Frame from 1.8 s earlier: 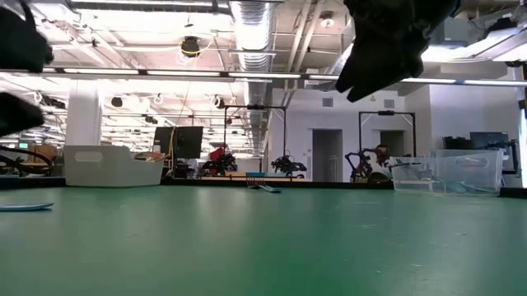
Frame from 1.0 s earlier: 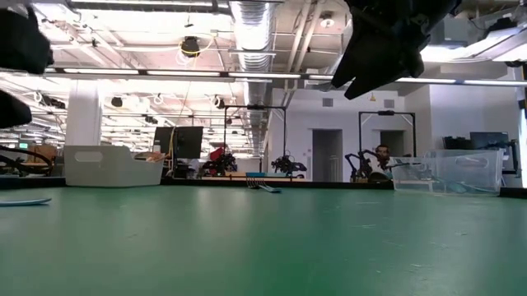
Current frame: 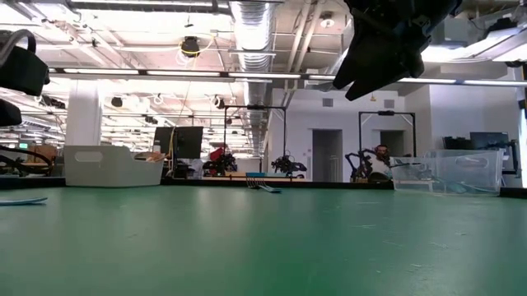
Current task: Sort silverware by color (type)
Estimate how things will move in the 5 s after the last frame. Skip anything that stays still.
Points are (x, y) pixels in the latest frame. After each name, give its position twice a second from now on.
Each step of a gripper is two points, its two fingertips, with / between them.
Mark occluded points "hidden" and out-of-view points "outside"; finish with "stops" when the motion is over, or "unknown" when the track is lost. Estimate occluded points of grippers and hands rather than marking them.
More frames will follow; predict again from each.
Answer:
blue-handled fork: (3, 203) (3, 203) (4, 202) (4, 201) (47, 157) (140, 74) (179, 64) (197, 73) (292, 90) (393, 110) (433, 136)
robot's left gripper: outside outside outside outside (25, 163)/(25, 163) (156, 62)/(156, 62) (204, 43)/(204, 43) (212, 48)/(212, 48) (214, 62)/(215, 62) (213, 65)/(214, 65) (202, 86)/(204, 87)
robot's right gripper: (335, 86)/(348, 99) (332, 88)/(346, 100) (332, 88)/(346, 100) (335, 86)/(348, 99) (311, 81)/(329, 100) (215, 22)/(235, 54) (216, 2)/(235, 30) (228, 23)/(229, 24) (281, 48)/(282, 48) (385, 93)/(386, 92) (416, 120)/(418, 119)

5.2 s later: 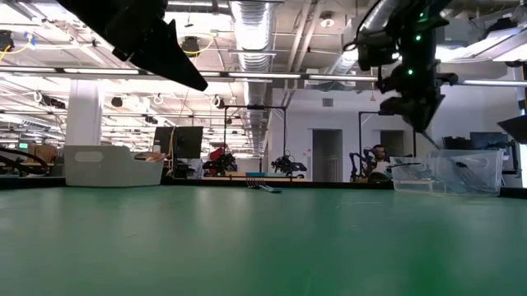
blue-handled fork: (441, 150) (447, 180) stops
red-handled fork: hidden hidden hidden hidden hidden hidden hidden hidden (40, 158) (167, 114) (208, 109)
robot's left gripper: (201, 86)/(204, 87) (175, 109)/(177, 111) (69, 168)/(64, 170) outside outside outside outside outside (7, 175)/(0, 177) (158, 124)/(155, 127) (195, 123)/(193, 125)
robot's right gripper: (420, 131)/(424, 128) (404, 132)/(416, 124) (379, 116)/(392, 113) (332, 103)/(348, 109) (310, 105)/(327, 113) (299, 92)/(314, 103) (300, 91)/(315, 103) (300, 90)/(315, 102) (290, 68)/(305, 86) (246, 47)/(258, 76) (234, 76)/(247, 102)

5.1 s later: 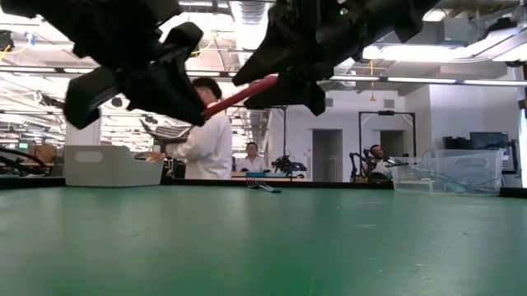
red-handled fork: (216, 109) (240, 95) (251, 95) (347, 81) (443, 67) (520, 56) hidden hidden hidden hidden hidden
robot's left gripper: (205, 120)/(203, 122) (232, 103)/(230, 105) (236, 99)/(234, 101) (246, 96)/(244, 100) (237, 102)/(240, 105) (239, 112)/(242, 114) (240, 113)/(243, 114) (239, 113)/(243, 114) (245, 107)/(248, 108) (238, 119)/(242, 118) (188, 94)/(190, 93)
robot's right gripper: (235, 80)/(247, 104) (242, 84)/(251, 111) (245, 91)/(253, 114) (275, 113)/(277, 116) (430, 86)/(431, 89) outside outside outside outside (449, 45)/(450, 69) (292, 60)/(305, 76)

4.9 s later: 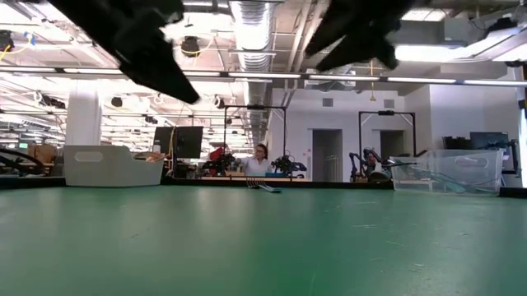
robot's left gripper: (199, 102)/(201, 101) (177, 89)/(180, 87) (172, 94)/(175, 93) (158, 106)/(160, 106) (156, 107)/(159, 107) (150, 111)/(152, 112) (134, 140)/(137, 141) (127, 155)/(130, 156) (130, 151)/(134, 153) (137, 143)/(141, 145) (141, 146)/(147, 146)
robot's right gripper: (309, 54)/(321, 71) (266, 115)/(281, 124) (267, 151)/(280, 153) (257, 169)/(267, 169) (252, 170)/(262, 171) (266, 172)/(275, 171) (277, 176)/(272, 174) (276, 176)/(264, 174) (275, 178)/(266, 176) (270, 173)/(262, 171) (266, 170)/(270, 171)

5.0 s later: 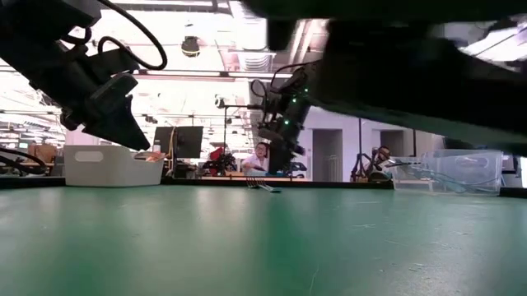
robot's left gripper: (141, 146)/(147, 146) (166, 141)/(172, 141) (232, 116)/(236, 114) (263, 160)/(264, 163) (257, 167)/(254, 171) (261, 163)/(257, 168) (262, 183)/(256, 187) (256, 183)/(255, 183) (260, 183)/(257, 184) (267, 181)/(259, 184) (250, 185)/(248, 185)
robot's right gripper: (266, 170)/(270, 171) (270, 159)/(275, 162) (282, 93)/(285, 98) (323, 46)/(323, 54) (368, 86)/(368, 96) (360, 70)/(360, 82) (357, 78)/(357, 88) (359, 75)/(359, 86) (363, 71)/(362, 83) stops

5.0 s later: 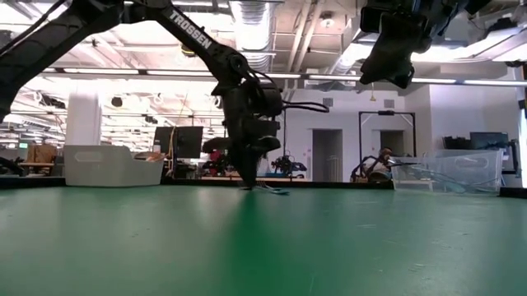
blue-handled fork: (263, 188) (261, 189) (258, 189) (258, 189) (258, 189) (265, 182) (293, 142) (310, 96) (319, 78) (331, 82) (411, 96)
robot's left gripper: (250, 185)/(248, 185) (242, 187)/(238, 187) (246, 186)/(236, 187) (250, 181)/(240, 181) (257, 187)/(247, 188) (250, 188)/(249, 188) (276, 143)/(276, 143) (322, 73)/(322, 73) (316, 73)/(316, 73) (320, 74)/(323, 73) (310, 97)/(316, 93)
robot's right gripper: (362, 69)/(362, 81) (365, 66)/(365, 78) (372, 65)/(371, 77) (380, 63)/(380, 75) (386, 59)/(386, 73) (387, 58)/(388, 71) (380, 97)/(388, 104) (346, 66)/(353, 87) (319, 44)/(326, 61) (319, 67)/(319, 68) (392, 92)/(392, 92)

